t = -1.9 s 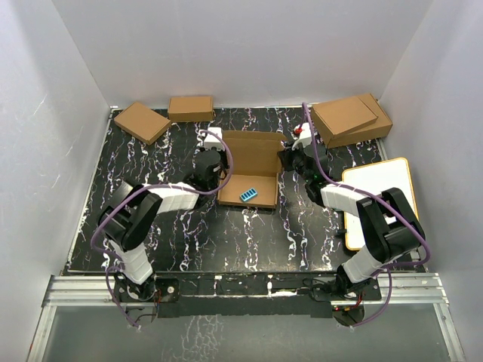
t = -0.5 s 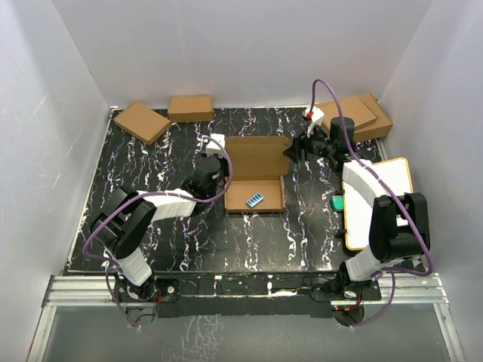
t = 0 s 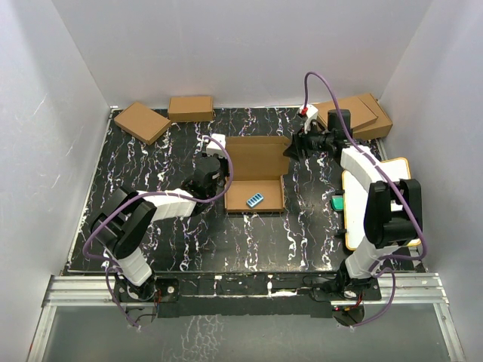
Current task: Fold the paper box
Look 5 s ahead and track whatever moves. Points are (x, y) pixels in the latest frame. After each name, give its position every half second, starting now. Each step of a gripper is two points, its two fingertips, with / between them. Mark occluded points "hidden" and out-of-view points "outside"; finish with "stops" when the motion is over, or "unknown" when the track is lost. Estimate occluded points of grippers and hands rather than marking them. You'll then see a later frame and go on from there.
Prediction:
brown cardboard box: (256, 174) (257, 175) (259, 176) (260, 176) (260, 176) (260, 177) (260, 174) (257, 162) (255, 157) (255, 162) (253, 168)
small blue block: (255, 200) (257, 200) (259, 201) (260, 201) (260, 201) (260, 201) (260, 199) (258, 186) (256, 178) (255, 182) (253, 187)
robot's left gripper: (225, 154)/(227, 155) (226, 154)/(227, 155) (212, 156)/(231, 159) (211, 154)/(225, 155) (217, 158)/(225, 160) (224, 154)/(229, 156) (229, 154)/(230, 154) (223, 136)/(224, 137) (225, 139)/(226, 139) (228, 143)/(229, 143) (224, 151)/(226, 151)
robot's right gripper: (284, 153)/(291, 146) (285, 151)/(285, 151) (290, 154)/(291, 153) (290, 154)/(290, 153) (289, 154)/(290, 153) (289, 154)/(290, 153) (288, 153)/(289, 152) (279, 135)/(280, 135) (278, 133)/(279, 133) (282, 143)/(283, 143) (279, 150)/(280, 150)

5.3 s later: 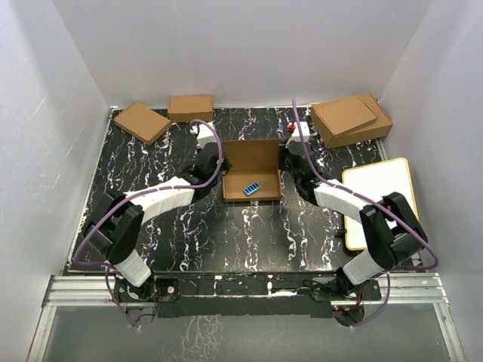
brown cardboard box: (252, 170) (252, 177) (253, 183) (253, 185) stops
robot's left gripper: (224, 154)/(226, 153) (225, 160)/(226, 160) (225, 172)/(227, 172) (226, 177)/(228, 176) (226, 178)/(228, 178) (227, 179)/(228, 179) (227, 179)/(228, 179) stops
robot's right gripper: (278, 153)/(280, 153) (277, 162)/(280, 162) (278, 173)/(281, 173) (279, 179)/(282, 178) (280, 183)/(285, 181) (282, 184)/(295, 177) (291, 208)/(300, 192) (269, 195)/(269, 175) (262, 193)/(262, 175) (262, 182)/(262, 172) (263, 178)/(263, 176)

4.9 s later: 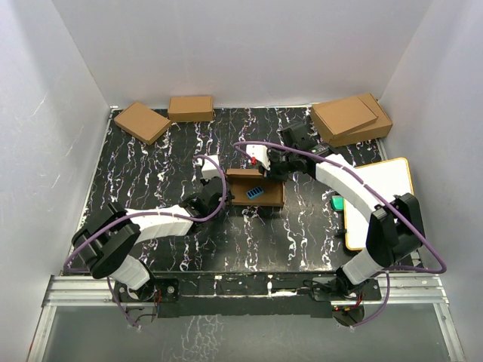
robot's left gripper: (227, 182)/(229, 181) (219, 189)/(236, 190) (218, 180)/(228, 180) (234, 192)/(239, 191) (234, 192)/(238, 192) (234, 192)/(238, 192) (229, 186)/(239, 185) (211, 192)/(231, 188) (223, 191)/(235, 187) (227, 193)/(236, 191) (220, 190)/(235, 185)
robot's right gripper: (263, 178)/(263, 176) (265, 184)/(265, 183) (267, 199)/(267, 195) (268, 211)/(268, 199) (277, 189)/(278, 187) (284, 189)/(284, 188) (284, 184)/(286, 182) (290, 182)/(294, 181) (285, 186)/(288, 186) (280, 187)/(283, 187) (279, 188)/(282, 188)

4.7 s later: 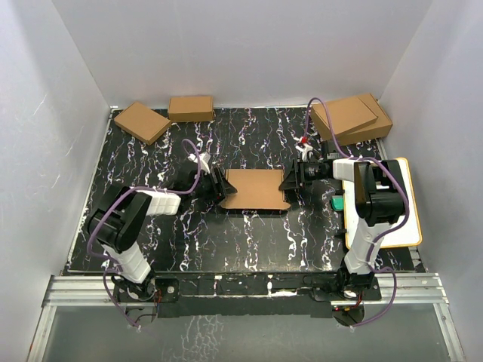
brown cardboard box: (255, 190) (255, 193) (256, 194) (256, 194) (258, 192) (258, 192) (255, 190) (250, 186) (244, 184) (238, 183) (231, 181)
robot's left gripper: (225, 194)/(236, 190) (218, 193)/(233, 187) (222, 196)/(234, 187) (225, 196)/(235, 186) (225, 196)/(235, 187) (230, 197)/(238, 188) (234, 193)/(238, 189) (230, 189)/(234, 185) (213, 182)/(215, 176) stops
robot's right gripper: (279, 187)/(283, 187) (280, 188)/(283, 189) (281, 188)/(283, 189) (281, 188)/(283, 189) (284, 187)/(285, 188) (284, 187)/(286, 188) (284, 187)/(286, 188) (285, 185)/(289, 187) (285, 176)/(289, 167) (253, 195)/(250, 167) (236, 207)/(233, 180)

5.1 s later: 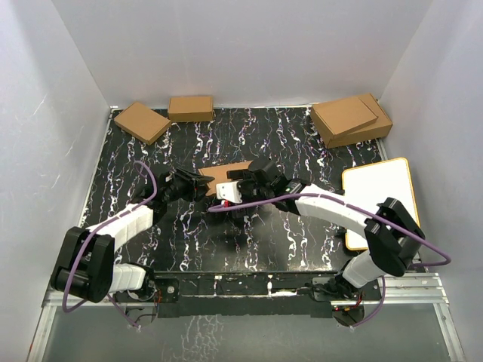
brown cardboard box: (229, 181) (230, 180) (231, 183) (234, 179) (249, 160) (251, 165) (248, 177) (245, 189) (242, 201) stops
robot's left gripper: (212, 186)/(213, 178) (212, 186)/(212, 178) (211, 190)/(211, 174) (207, 187)/(205, 167) (199, 174)/(206, 159) (199, 183)/(210, 173) (200, 191)/(212, 180) (199, 197)/(212, 184) (199, 195)/(213, 182) (203, 200)/(213, 190) (210, 203)/(221, 194)
robot's right gripper: (235, 205)/(232, 180) (235, 194)/(234, 179) (235, 190)/(234, 179) (235, 185)/(236, 175) (251, 163)/(254, 155) (257, 161)/(259, 158) (250, 181)/(252, 182) (246, 189)/(254, 191) (264, 178)/(276, 170) (264, 187)/(265, 186) (257, 202)/(257, 202)

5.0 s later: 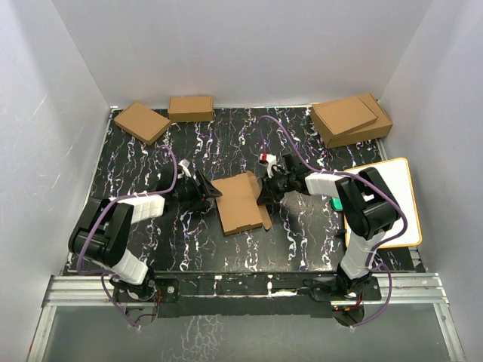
brown cardboard box: (240, 203) (229, 209) (227, 210) (227, 210) (227, 210) (227, 210) (227, 210) (227, 210) (227, 210) (229, 209) (230, 207)
robot's left gripper: (210, 203)/(221, 194) (203, 202)/(216, 194) (193, 187)/(212, 181) (195, 196)/(214, 188) (195, 203)/(214, 196) (196, 204)/(214, 195) (196, 208)/(214, 198) (199, 210)/(217, 200) (200, 211)/(217, 201) stops
robot's right gripper: (256, 203)/(257, 202) (245, 214)/(246, 213) (251, 217)/(251, 208) (258, 244)/(252, 231) (255, 236)/(251, 225) (241, 212)/(246, 206) (240, 209)/(244, 208) (245, 205)/(248, 206) (242, 205)/(246, 206) (241, 206)/(245, 207) (246, 203)/(249, 204)

